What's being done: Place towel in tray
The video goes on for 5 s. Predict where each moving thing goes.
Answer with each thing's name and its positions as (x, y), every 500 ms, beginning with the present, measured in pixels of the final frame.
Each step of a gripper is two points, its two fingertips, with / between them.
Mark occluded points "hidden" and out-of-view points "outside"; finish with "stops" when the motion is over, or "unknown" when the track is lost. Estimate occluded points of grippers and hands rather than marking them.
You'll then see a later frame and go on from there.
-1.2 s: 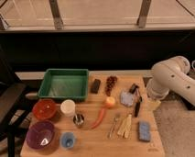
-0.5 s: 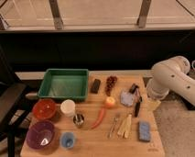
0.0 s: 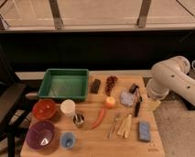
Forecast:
light blue towel: (127, 98) (127, 98) (127, 98) (127, 98) (127, 98) (127, 98) (127, 99) (126, 94) (123, 89) (104, 86) (82, 89)
robot's right gripper: (150, 111)/(145, 93) (150, 111)/(145, 93) (150, 111)/(145, 93) (140, 109)/(134, 92) (128, 106)/(124, 90) (125, 105)/(120, 91) (126, 107)/(121, 95) (124, 101)/(123, 98) (121, 93)/(121, 91) (104, 90)/(104, 89) (83, 93)/(82, 92)

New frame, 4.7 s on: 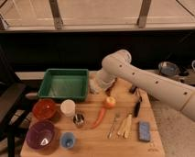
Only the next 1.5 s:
light blue towel: (95, 86) (73, 91) (70, 83) (67, 76)
robot's right gripper: (95, 91)/(95, 90) (74, 95)/(73, 94) (62, 99)/(57, 95) (67, 89)/(59, 80)

